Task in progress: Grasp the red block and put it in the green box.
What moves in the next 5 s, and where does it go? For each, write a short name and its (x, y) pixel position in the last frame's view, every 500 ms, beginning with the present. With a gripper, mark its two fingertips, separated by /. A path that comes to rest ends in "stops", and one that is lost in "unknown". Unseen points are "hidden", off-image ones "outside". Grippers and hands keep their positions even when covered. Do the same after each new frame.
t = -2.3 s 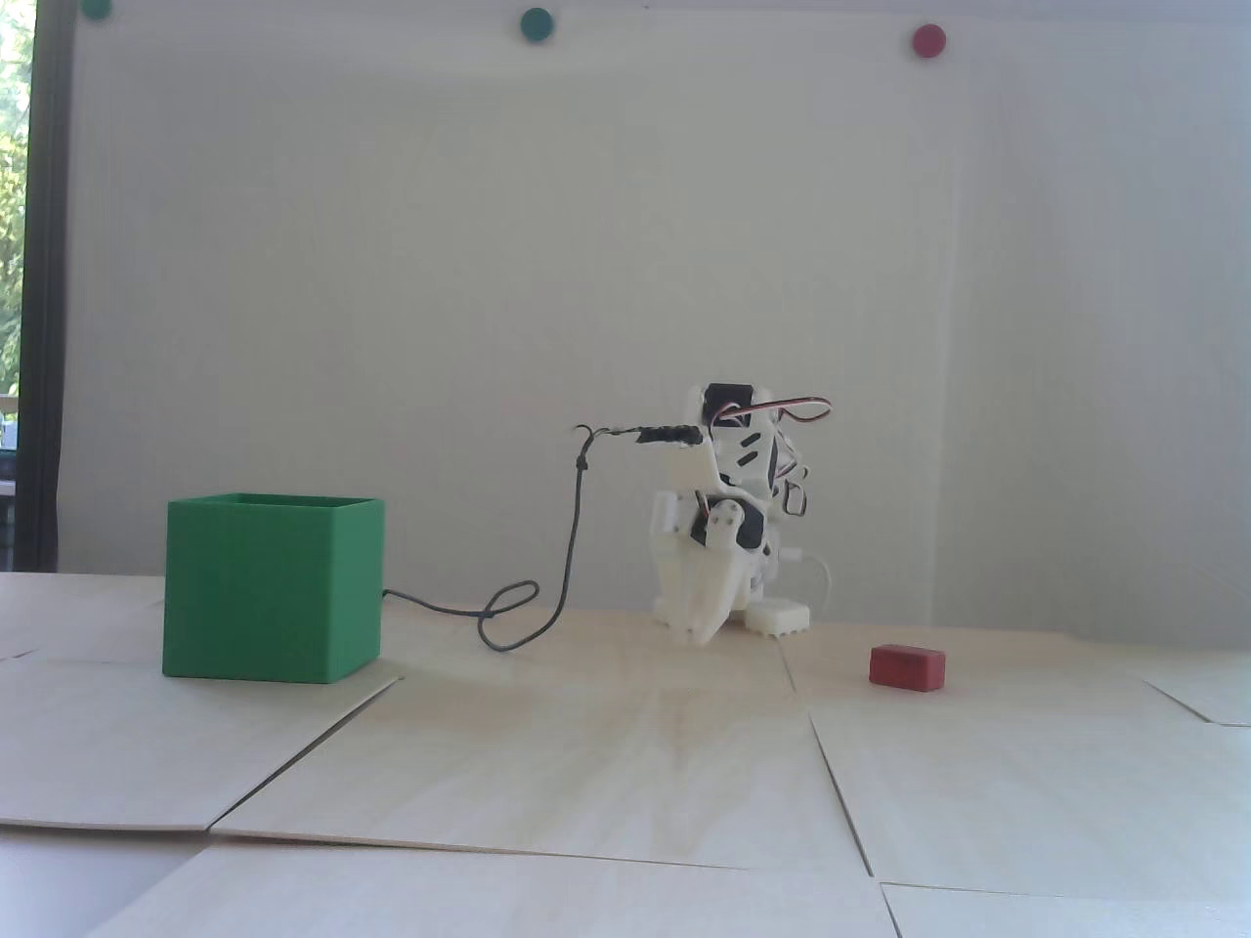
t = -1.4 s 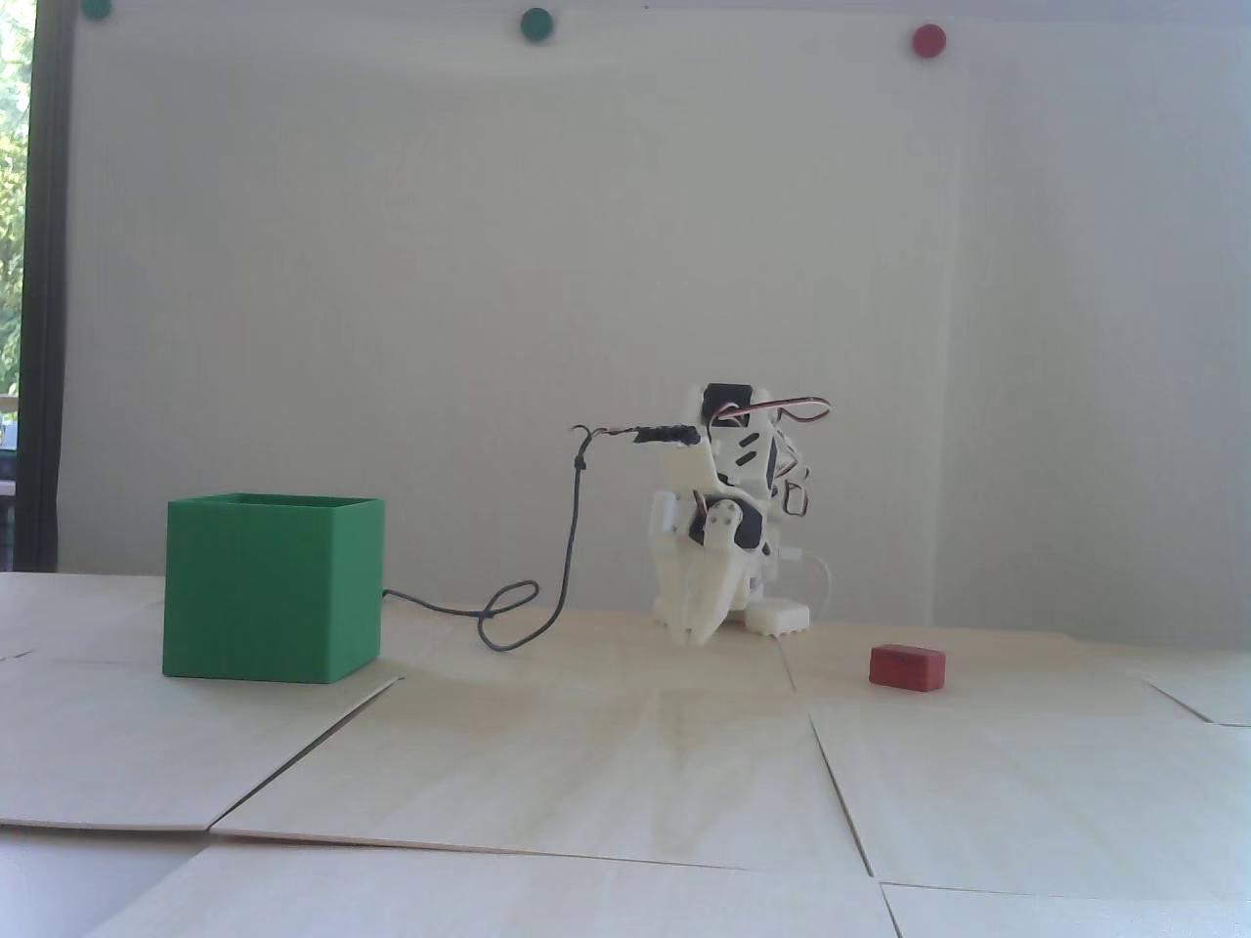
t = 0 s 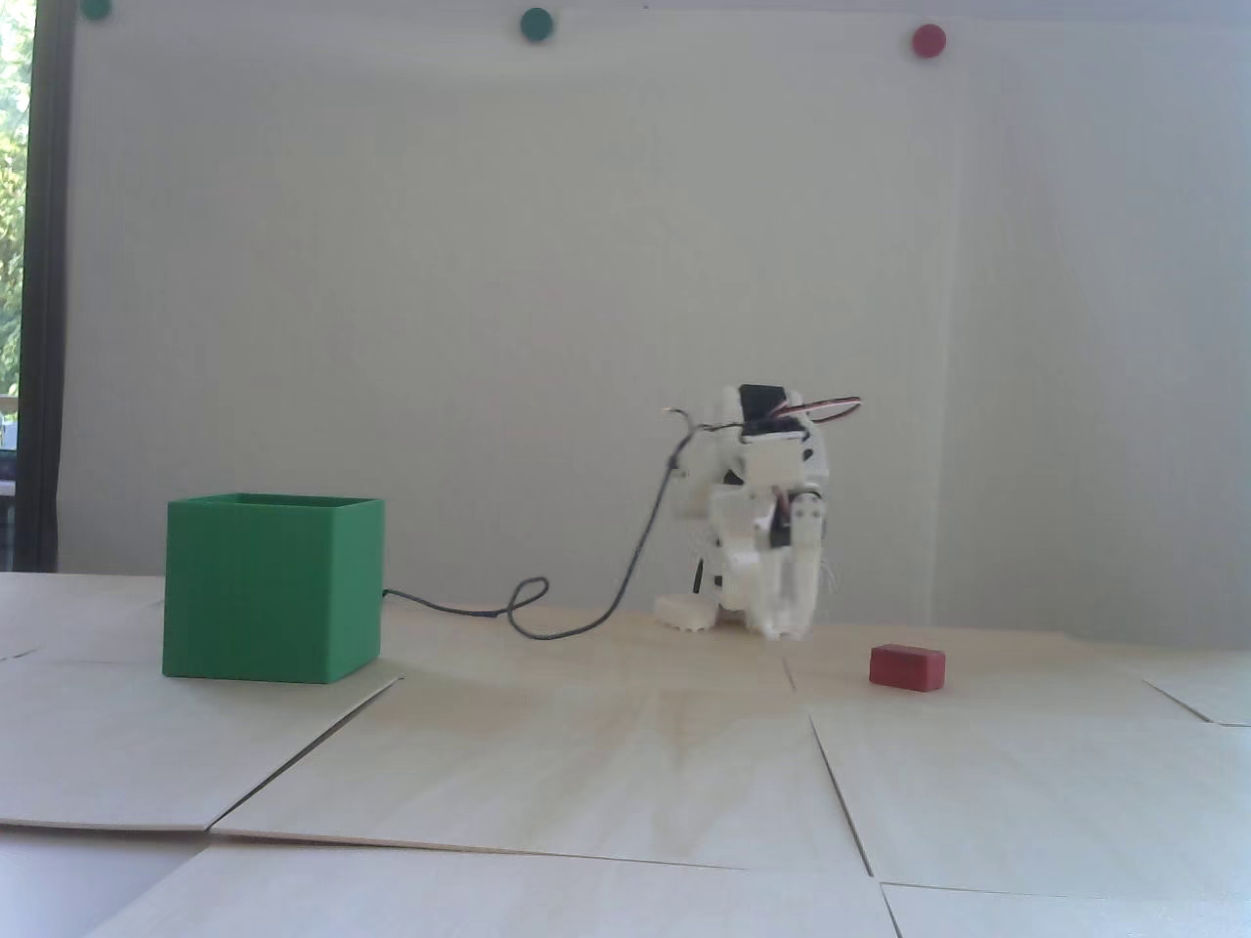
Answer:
red block: (907, 668) (907, 668) (907, 668) (907, 668) (907, 668) (907, 668) (907, 668) (907, 668) (907, 668) (905, 668) (882, 656)
gripper: (789, 629)/(789, 629) (851, 555)/(851, 554) (906, 504)/(906, 504) (962, 563)/(963, 563) (932, 633)/(964, 635) (912, 636)/(945, 640) (839, 642)/(868, 648) (838, 642)/(885, 651) (840, 648)/(907, 657) (836, 688)/(903, 699) (837, 686)/(868, 692)

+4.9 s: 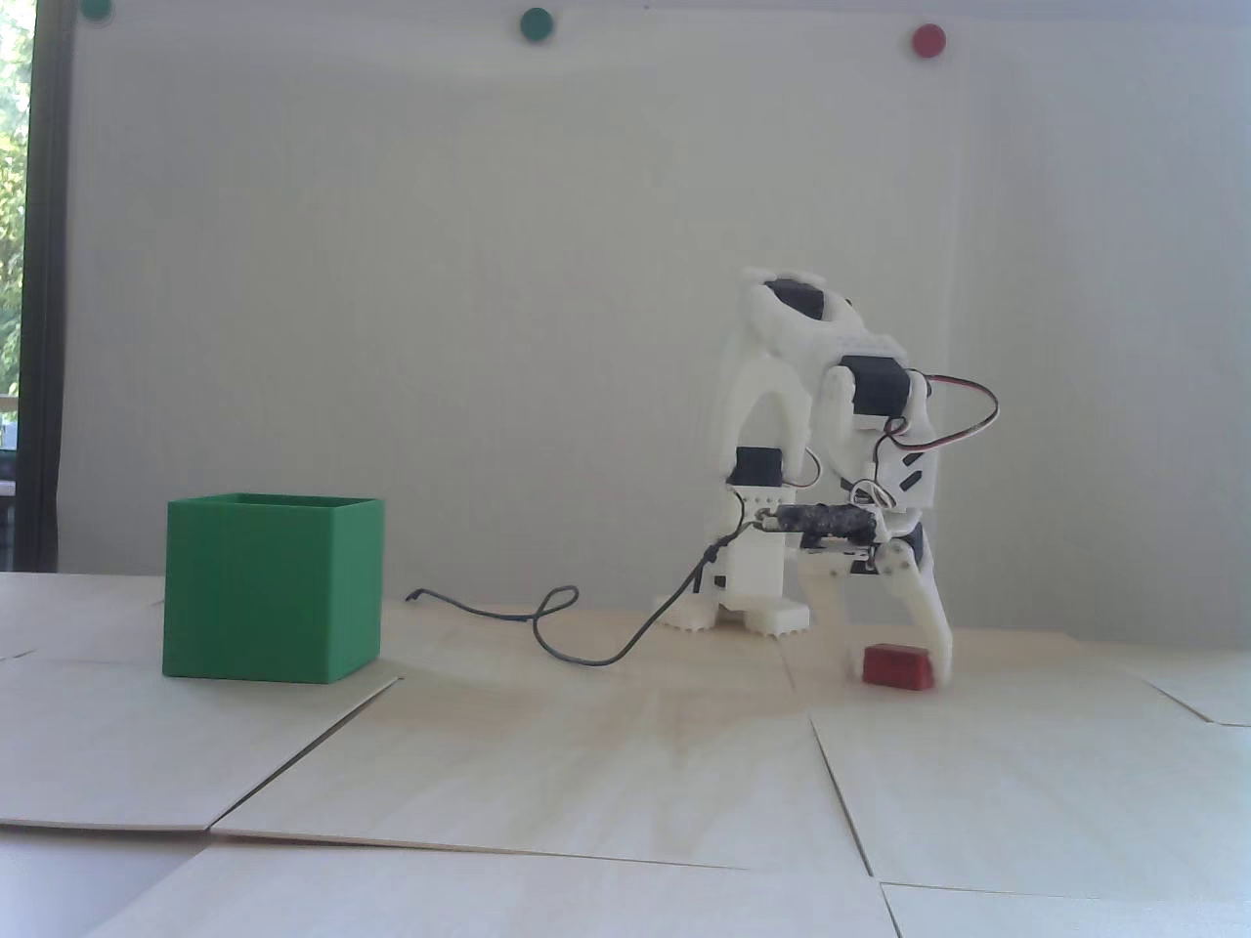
red block: (899, 666) (812, 614) (705, 554) (514, 460) (431, 399) (420, 360) (371, 342) (311, 329) (311, 344) (327, 361) (348, 360)
gripper: (836, 688)/(880, 696) (833, 686)/(863, 692) (661, 545)/(684, 548) (418, 434)/(431, 435) (391, 431)/(405, 434) (377, 365)/(394, 363) (324, 303)/(342, 297) (269, 314)/(279, 308) (279, 333)/(292, 332) (286, 347)/(299, 348) (316, 347)/(335, 348)

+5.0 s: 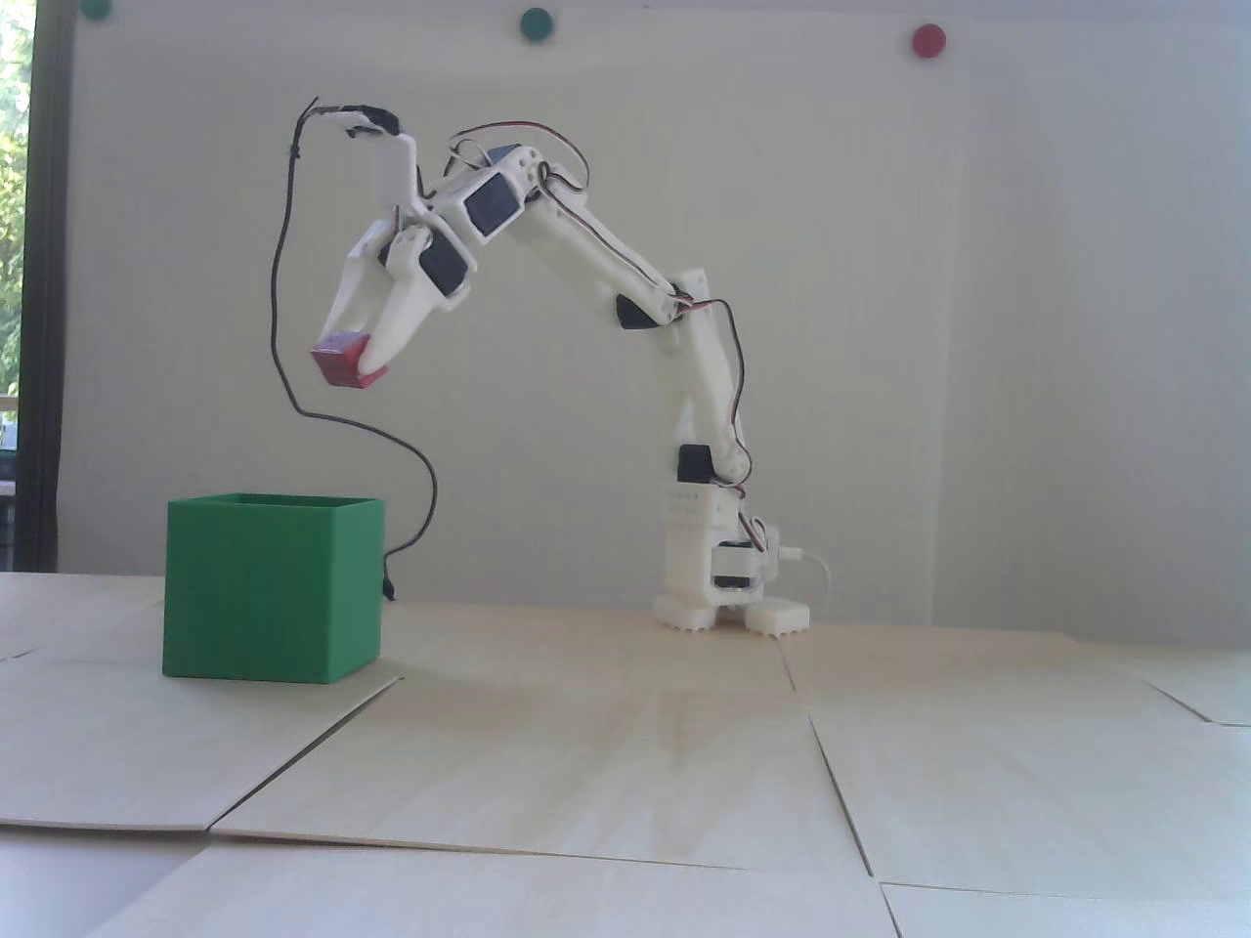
red block: (348, 360) (368, 368) (339, 381) (309, 395) hidden hidden hidden hidden hidden hidden hidden
gripper: (316, 347)/(335, 348) (355, 368)/(378, 368) (296, 366)/(314, 366) (268, 363)/(283, 363) (270, 360)/(273, 360) (386, 361)/(387, 361) (626, 440)/(627, 440) (694, 585)/(694, 585) (713, 632)/(713, 632) stops

